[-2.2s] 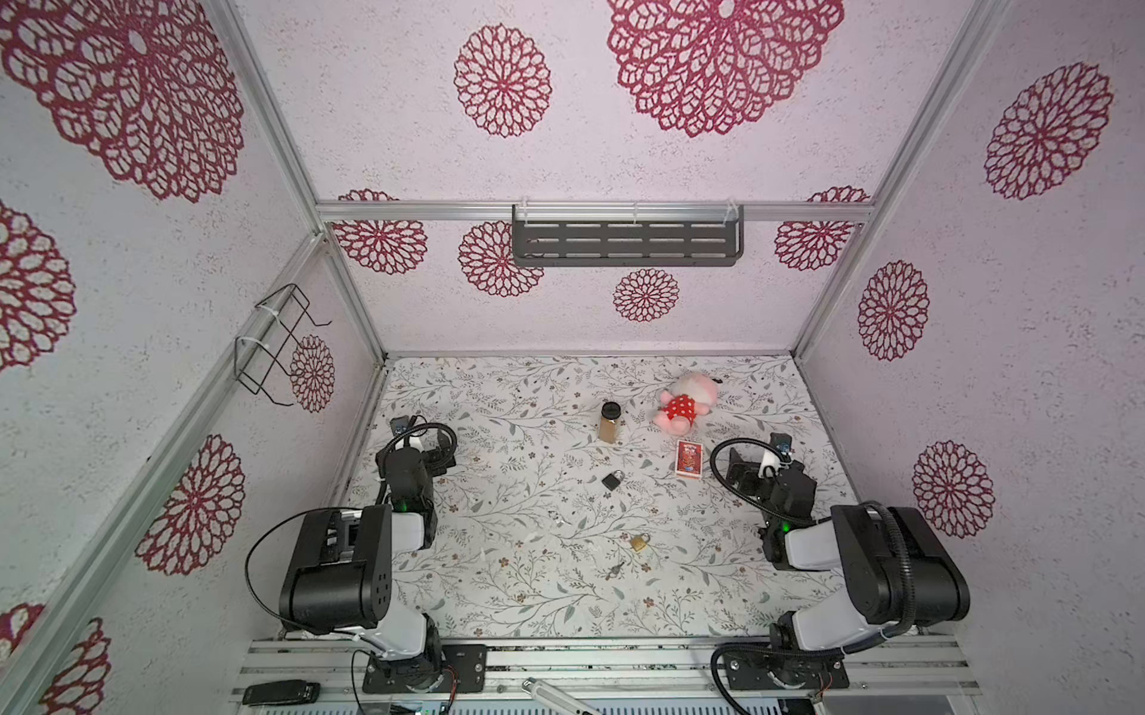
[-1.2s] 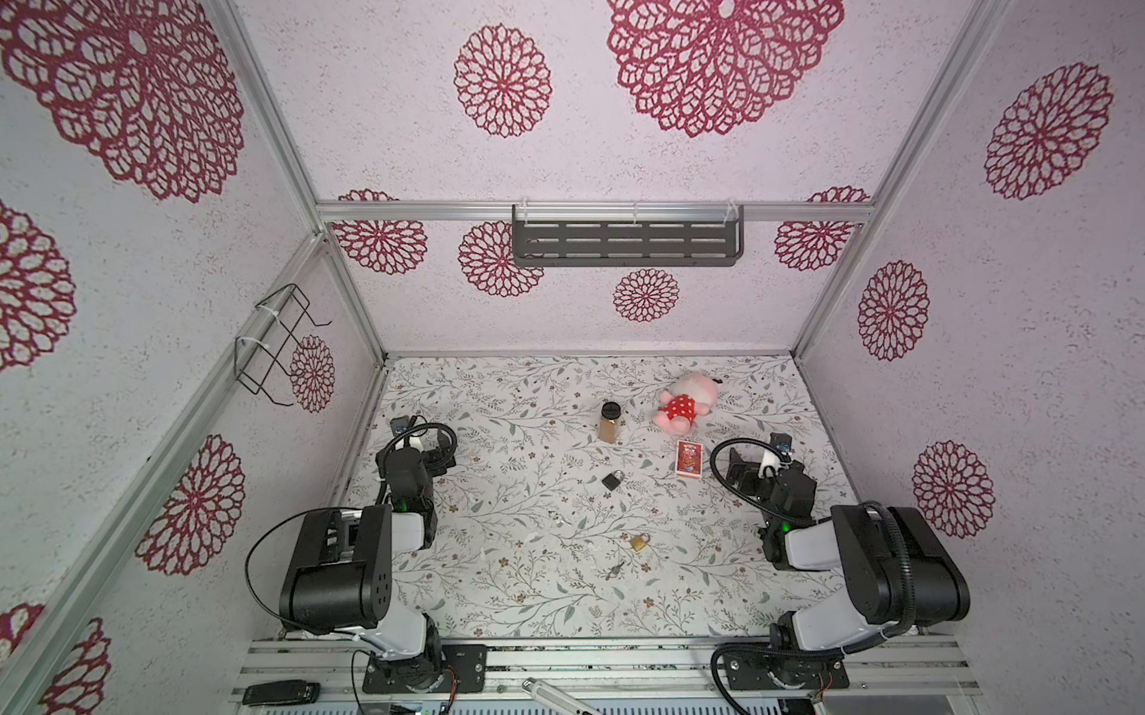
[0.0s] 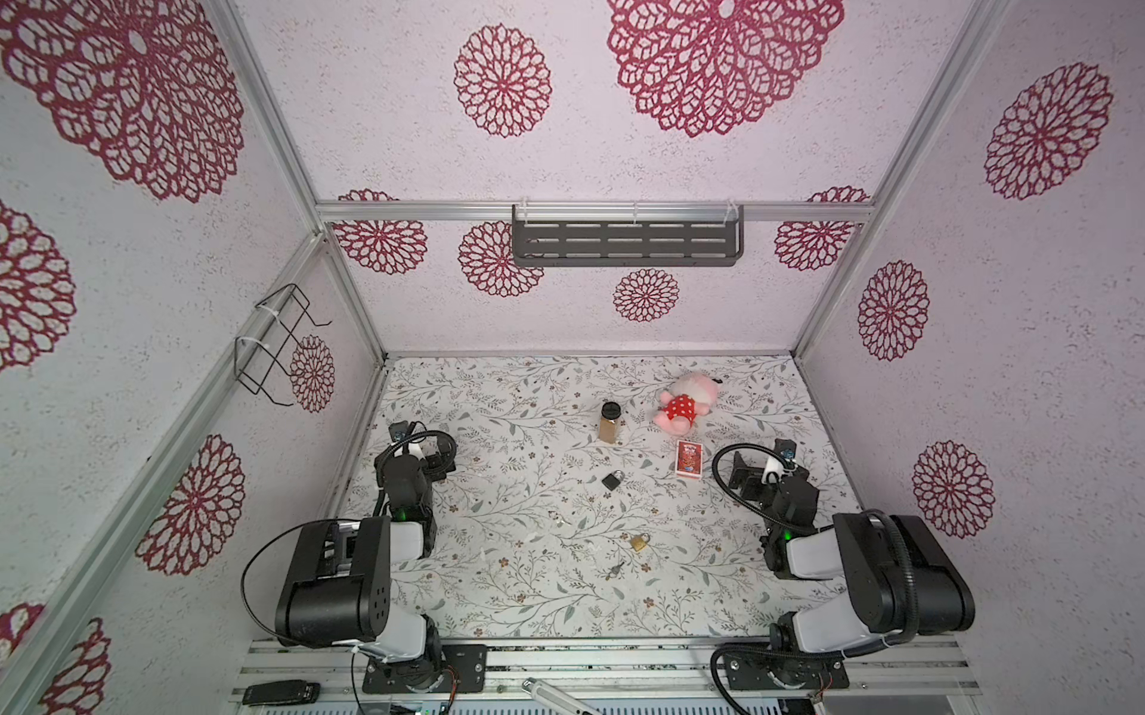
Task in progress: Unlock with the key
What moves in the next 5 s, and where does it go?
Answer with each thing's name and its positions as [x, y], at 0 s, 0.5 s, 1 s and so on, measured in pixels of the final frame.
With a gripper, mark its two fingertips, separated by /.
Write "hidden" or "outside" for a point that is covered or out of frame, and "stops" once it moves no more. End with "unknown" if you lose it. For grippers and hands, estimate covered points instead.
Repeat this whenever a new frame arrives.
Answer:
robot's left gripper: [394, 447]/[439, 436] [384, 432]/[431, 419] [378, 442]/[413, 413] [408, 461]/[438, 431] [467, 471]/[504, 451] [494, 499]/[531, 476] [507, 508]/[544, 486] [506, 510]/[542, 487] [497, 514]/[534, 489] [495, 520]/[531, 493] [507, 525]/[542, 499]
robot's right gripper: [737, 454]/[783, 459] [745, 435]/[791, 442] [755, 436]/[796, 456] [730, 442]/[768, 463] [667, 484]/[708, 495] [623, 535]/[663, 538] [606, 556]/[639, 556] [600, 566]/[631, 565] [584, 563]/[613, 560] [583, 565]/[610, 559] [609, 576]/[628, 572]

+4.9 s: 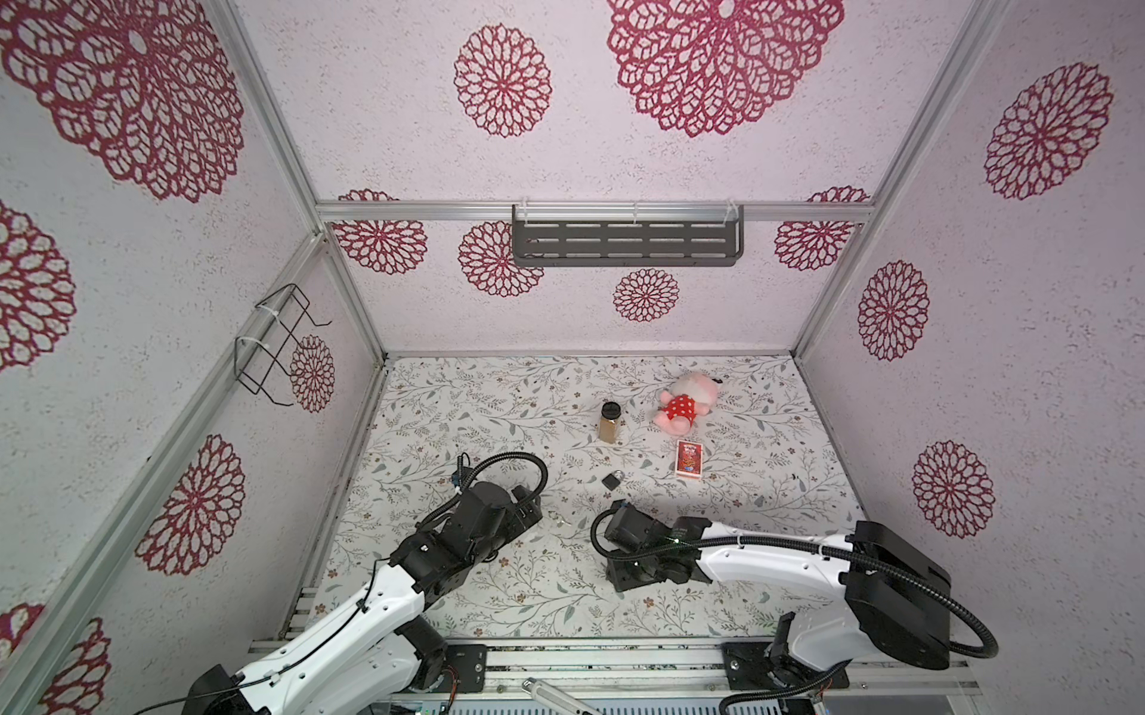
small silver key: hidden hidden hidden hidden hidden hidden hidden hidden [607, 495] [591, 484] [588, 480]
robot's left gripper: [504, 525]/[538, 499] [512, 523]/[548, 497] [514, 521]/[548, 496] [511, 519]/[546, 493] [510, 518]/[544, 492] [510, 518]/[544, 492] [514, 517]/[545, 489] [537, 499]/[560, 466] [566, 482]/[582, 447] [577, 474]/[586, 445] [582, 469]/[587, 454]
robot's right gripper: [608, 576]/[628, 571] [611, 579]/[626, 575] [610, 578]/[622, 575] [608, 579]/[617, 576] [611, 576]/[615, 575] [611, 572]/[612, 571] [612, 557]/[613, 556] [622, 524]/[623, 523] [610, 501]/[612, 501] [595, 492]/[596, 491] [592, 486]/[593, 485]

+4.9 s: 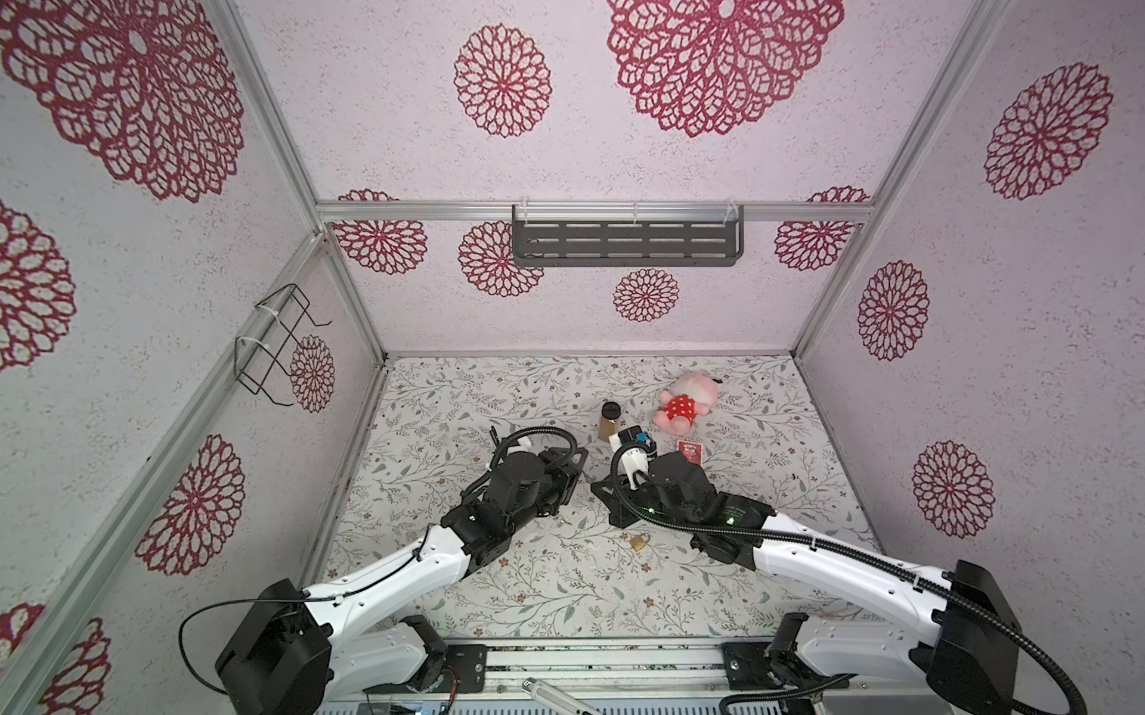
small silver key: [589, 481] [587, 479] [585, 478] [585, 462] [593, 438] [601, 428] [605, 426] [605, 428] [605, 429] [605, 431] [631, 434]
robot's left gripper: [581, 469]/[587, 452] [584, 468]/[587, 461] [583, 469]/[584, 468] [576, 454]/[577, 453] [589, 433]/[590, 433] [600, 422]/[601, 423] [605, 419]/[605, 419] [606, 420]/[607, 420] [605, 416]/[606, 416] [602, 415]/[607, 416] [592, 422]/[612, 422]
robot's right gripper: [593, 487]/[594, 486] [591, 486]/[593, 486] [591, 485]/[592, 485] [588, 475]/[608, 467] [597, 465]/[612, 460] [603, 453]/[611, 450] [602, 446]/[606, 444] [601, 440]/[603, 439] [602, 437]/[603, 436] [603, 436]/[604, 436] [635, 441]/[635, 441]

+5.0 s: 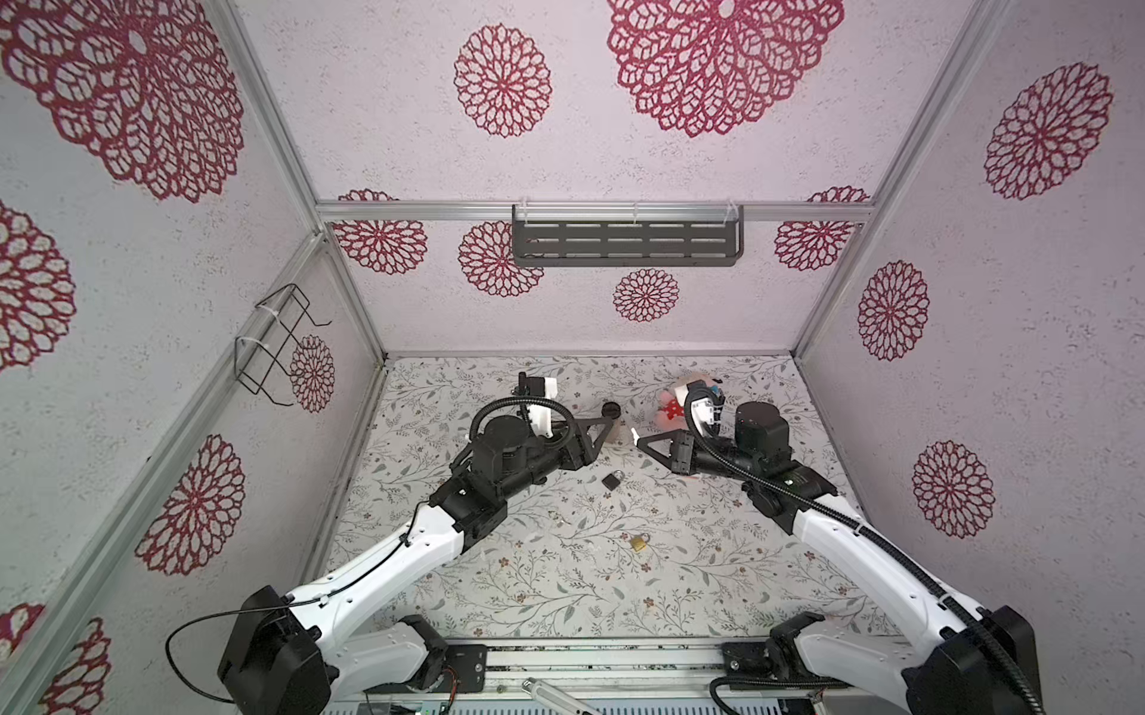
small silver key: [633, 434] [671, 488] [685, 504] [694, 513] hidden hidden hidden hidden hidden hidden hidden
robot's left gripper: [591, 424]/[612, 423] [610, 481]/[640, 479] [625, 525]/[657, 527] [628, 540]/[657, 541] [631, 546]/[658, 547] [630, 548]/[654, 547] [623, 542]/[649, 541] [634, 539]/[659, 542] [635, 546]/[655, 546] stops
robot's right gripper: [638, 442]/[638, 442] [673, 494]/[674, 494] [689, 517]/[690, 517] [698, 518]/[699, 519] [699, 517]/[700, 517] [699, 507]/[700, 508] [708, 505]/[708, 505] stops

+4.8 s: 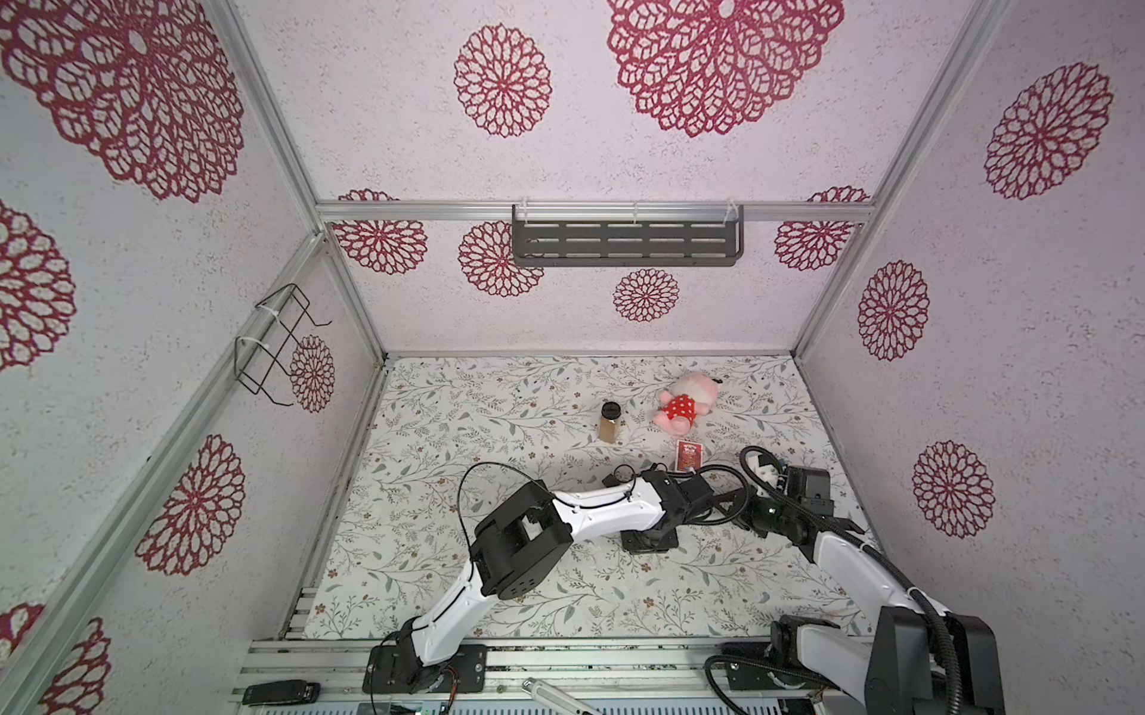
small silver key: hidden hidden [667, 483] [633, 501] [617, 495] [611, 492] stops
robot's left gripper: [635, 549]/[648, 548] [624, 540]/[637, 538] [589, 492]/[601, 486] [591, 478]/[600, 470] stops
robot's right gripper: [711, 500]/[712, 501] [710, 495]/[711, 496] [679, 489]/[680, 489] [635, 509]/[636, 510] [620, 501]/[621, 501] [612, 497]/[613, 497] stops

